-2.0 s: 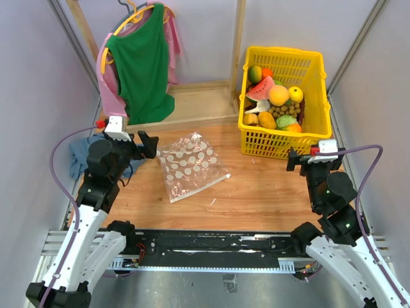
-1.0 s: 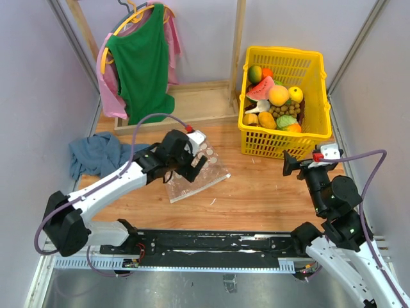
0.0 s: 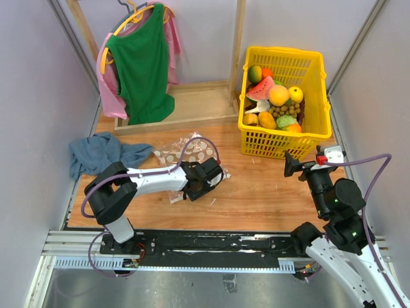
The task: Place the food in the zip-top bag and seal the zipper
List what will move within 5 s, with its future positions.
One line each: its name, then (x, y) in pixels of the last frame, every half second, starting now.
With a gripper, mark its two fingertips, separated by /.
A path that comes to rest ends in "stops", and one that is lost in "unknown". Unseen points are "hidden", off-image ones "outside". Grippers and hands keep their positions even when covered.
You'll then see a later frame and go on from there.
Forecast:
clear zip-top bag with white dots: (190, 167) (189, 163) (189, 159) (188, 156) (187, 154) (187, 152) (185, 150) (187, 148) (192, 148) (196, 146) (201, 150)
robot's left gripper: (188, 186)/(193, 195) (193, 189)/(193, 190) (187, 180)/(192, 187) (182, 170)/(190, 181) (182, 161)/(192, 170) (185, 163)/(191, 170) (189, 164)/(189, 164) (190, 152)/(190, 152) (198, 147)/(198, 147) (200, 142)/(200, 142) (203, 145)/(203, 145)
robot's right gripper: (286, 150)/(315, 144) (286, 150)/(315, 144) (284, 151)/(313, 144) (284, 151)/(313, 144) (284, 151)/(313, 144) (284, 151)/(313, 144) (277, 152)/(305, 144) (255, 149)/(278, 134) (225, 149)/(244, 134) (208, 151)/(225, 138) (211, 151)/(224, 143)

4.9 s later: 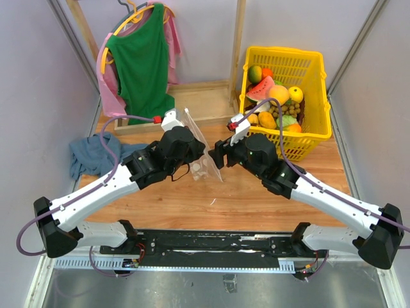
clear zip-top bag with white dots: (200, 149) (204, 152) (204, 153) (203, 150) (204, 148) (204, 148) (201, 148) (196, 149) (194, 159) (191, 156) (191, 153)
robot's left gripper: (204, 144)/(204, 144) (205, 147)/(205, 147) (193, 153)/(193, 153) (188, 152)/(188, 152) (196, 152)/(206, 149) (202, 151)/(202, 151) (199, 150)/(199, 150) (181, 148)/(181, 148) (186, 155)/(186, 155) (188, 151)/(188, 151) (188, 148)/(188, 148)
robot's right gripper: (209, 151)/(224, 142) (212, 151)/(219, 147) (229, 147)/(230, 147) (226, 149)/(227, 149) (217, 153)/(218, 153) (217, 153)/(220, 153) (211, 142)/(215, 141) (220, 150)/(220, 150) (214, 155)/(221, 152) (233, 127)/(251, 123) (261, 107)/(282, 106)

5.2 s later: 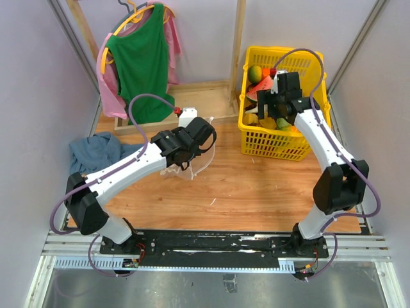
clear zip-top bag with white dots: (192, 153) (194, 152) (197, 150) (201, 149) (204, 147) (205, 145) (203, 147) (202, 147) (196, 145) stops
yellow-orange oval fruit: (267, 121) (268, 123) (270, 122) (261, 120) (237, 124) (218, 135) (213, 146) (194, 162) stops
robot's left gripper: (189, 148)/(189, 148) (193, 148)/(193, 148) (195, 147)/(195, 147) (199, 145)/(199, 145) (202, 145)/(202, 145) (204, 143)/(204, 143) (202, 142)/(202, 142) (200, 144)/(200, 144) (194, 144)/(194, 144) stops
robot's right gripper: (260, 114)/(280, 112) (258, 123)/(274, 120) (261, 120)/(274, 118) (258, 111)/(272, 111) (225, 128)/(235, 127) (208, 132)/(217, 132) (207, 138)/(220, 138) (208, 137)/(225, 133) (235, 118)/(258, 112) (256, 119)/(278, 118) (245, 127)/(263, 127)

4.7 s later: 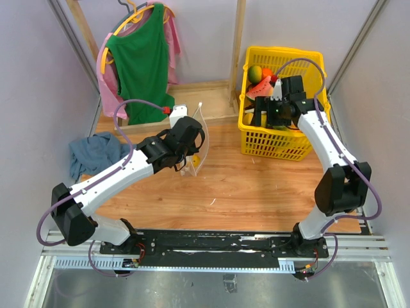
clear zip-top bag with white dots: (193, 145) (193, 145) (194, 145) (195, 145) (197, 145) (200, 145) (201, 146) (201, 147) (202, 148) (202, 149) (207, 146)
yellow-orange oval fruit: (192, 160) (192, 160) (193, 160) (194, 161) (196, 161) (198, 162) (199, 162) (198, 163) (197, 165) (196, 166) (207, 165)
dark red apple: (254, 126) (254, 126) (255, 125) (260, 123) (262, 120) (241, 121) (214, 131) (210, 137) (207, 143) (203, 149) (209, 148)
robot's left gripper: (191, 144)/(191, 144) (191, 144)/(191, 144) (192, 144)/(192, 144) (193, 144)/(193, 144) (196, 144)/(196, 144) (197, 144)/(197, 144) (199, 144)/(199, 144) (200, 143)/(200, 143) (200, 143)/(200, 143) (200, 144)/(200, 144) (196, 144)/(196, 144)
robot's right gripper: (252, 124)/(272, 123) (244, 130)/(262, 131) (245, 132)/(260, 133) (251, 123)/(267, 122) (264, 114)/(283, 114) (234, 122)/(250, 116) (207, 132)/(221, 124) (207, 134)/(221, 128) (205, 135)/(223, 127) (214, 135)/(232, 128) (224, 136)/(225, 136)

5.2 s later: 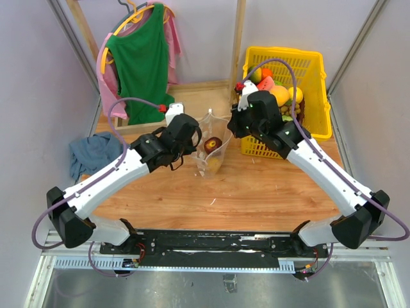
clear zip-top bag with white dots: (211, 144) (206, 146) (201, 148) (199, 149) (199, 149) (199, 149) (199, 149) (200, 150) (202, 151) (204, 151) (206, 152)
yellow-orange oval fruit: (213, 164) (205, 165) (197, 166) (193, 167) (193, 167) (193, 167) (193, 167) (193, 168) (195, 169) (198, 169) (201, 171)
dark red apple: (213, 146) (207, 148) (200, 151) (196, 153) (196, 153) (196, 153) (196, 153) (198, 154) (200, 155) (204, 155) (205, 157)
green and orange mango: hidden hidden (291, 130) (291, 130) (291, 130) (289, 129) (289, 129) (289, 126) (284, 119) (258, 116) (226, 129)
robot's left gripper: (190, 143)/(190, 143) (188, 145)/(188, 145) (190, 143)/(190, 143) (190, 143)/(190, 143) (190, 144)/(190, 144) (191, 144)/(191, 144) (191, 144)/(191, 144) (192, 144)/(192, 144) (195, 144)/(195, 144) (197, 144)/(197, 144) (199, 144)/(199, 144)
robot's right gripper: (229, 125)/(229, 125) (226, 127)/(232, 124) (235, 120)/(254, 113) (280, 114)/(303, 114) (281, 127)/(303, 131) (277, 129)/(292, 132) (273, 129)/(288, 132) (275, 129)/(287, 131) (282, 114)/(296, 115) (253, 112)/(267, 108) (214, 132)/(225, 123)

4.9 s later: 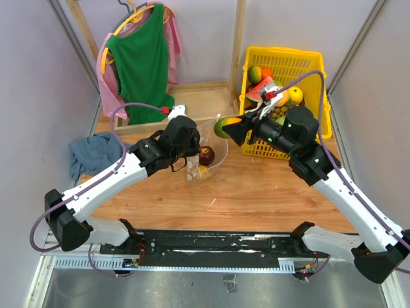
clear zip-top bag with white dots: (206, 151) (207, 156) (207, 160) (209, 158) (210, 156) (213, 155) (216, 154) (216, 153) (214, 151) (199, 150) (197, 145)
yellow-orange oval fruit: (201, 170) (201, 175) (201, 180) (204, 180) (207, 180) (214, 179) (221, 178) (219, 175) (215, 172) (191, 169) (189, 164)
dark red apple: (206, 156) (204, 160) (203, 163) (206, 162) (208, 161) (213, 161) (218, 162) (216, 158) (212, 155) (192, 153) (193, 148)
green and orange mango: (228, 128) (220, 131) (212, 135) (210, 142) (209, 147) (210, 148) (211, 148) (211, 144) (209, 140) (197, 139) (201, 135)
robot's left gripper: (199, 144)/(199, 144) (201, 145)/(201, 145) (206, 146)/(206, 146) (206, 148)/(206, 148) (205, 148)/(205, 148) (203, 149)/(203, 149) (199, 151)/(199, 151) (193, 147)/(193, 147) (191, 144)/(191, 144) (188, 133)/(188, 133) (186, 132)/(186, 132)
robot's right gripper: (223, 126)/(234, 118) (208, 139)/(219, 132) (204, 134)/(217, 127) (204, 136)/(223, 126) (218, 135)/(237, 127) (226, 143)/(227, 143) (234, 135)/(234, 135) (233, 136)/(239, 133) (241, 125)/(259, 120) (235, 117)/(254, 110) (249, 108)/(272, 102)

